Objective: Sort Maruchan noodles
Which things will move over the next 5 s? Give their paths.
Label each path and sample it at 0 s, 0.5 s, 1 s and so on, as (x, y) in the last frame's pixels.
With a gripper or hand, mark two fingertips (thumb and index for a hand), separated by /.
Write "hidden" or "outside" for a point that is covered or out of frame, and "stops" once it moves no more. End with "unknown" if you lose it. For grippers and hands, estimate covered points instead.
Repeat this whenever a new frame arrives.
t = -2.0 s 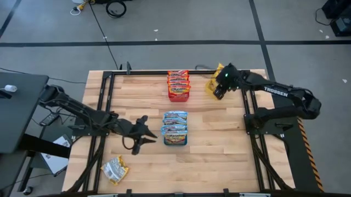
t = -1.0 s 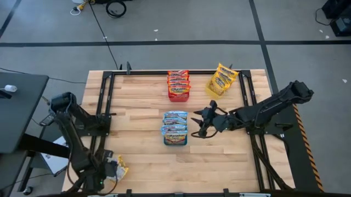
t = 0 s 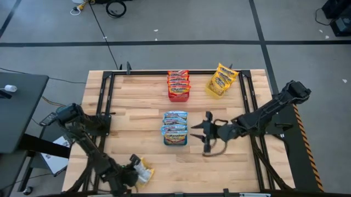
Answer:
yellow Maruchan noodle cup: (142, 172) (147, 161) (145, 157) (148, 162) (152, 160) (155, 155) (157, 150) (179, 118) (207, 93) (218, 89) (218, 92)
human hand: outside outside outside outside outside outside (333, 184)/(326, 179) (329, 180)/(323, 176) (321, 177)/(316, 173) (317, 177)/(311, 174) (315, 178)/(309, 175)
robot's left gripper: (136, 172)/(136, 172) (143, 161)/(143, 161) (139, 155)/(139, 155) (144, 159)/(144, 159) (152, 152)/(152, 152) (155, 146)/(155, 146) (156, 144)/(155, 146) (145, 125)/(144, 133) (142, 127)/(141, 135) stops
robot's right gripper: (190, 134)/(191, 128) (189, 148)/(189, 141) (170, 160)/(170, 151) (160, 163)/(158, 148) (161, 163)/(158, 151) (159, 157)/(158, 145) (158, 151)/(158, 145) (175, 127)/(177, 121) (211, 92)/(215, 88) (217, 91)/(220, 88) (212, 95)/(214, 92)

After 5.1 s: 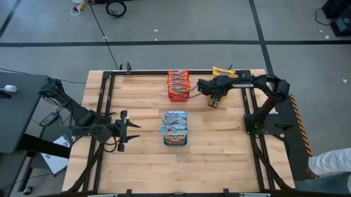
yellow Maruchan noodle cup: (218, 93) (232, 93) (235, 93) stops
stack of yellow Maruchan noodle cups: (222, 80) (232, 80) (234, 80) stops
human hand: (315, 178)/(308, 175) (313, 178)/(307, 175) (318, 167)/(313, 163) outside outside outside outside outside outside outside outside
robot's left gripper: (141, 127)/(140, 135) (141, 127)/(141, 135) (140, 125)/(140, 133) (140, 121)/(140, 129) (143, 112)/(144, 116) (145, 111)/(145, 111) (139, 108)/(140, 108) (134, 105)/(134, 106) (135, 108)/(135, 108) (135, 108)/(135, 108) (137, 113)/(137, 113)
robot's right gripper: (216, 96)/(218, 92) (237, 96)/(237, 90) (222, 97)/(223, 89) (223, 97)/(226, 91) (205, 95)/(208, 89) (198, 106)/(198, 100) (204, 116)/(203, 114) (214, 110)/(214, 110) (218, 104)/(218, 104) (221, 111)/(221, 111) (220, 115)/(220, 115)

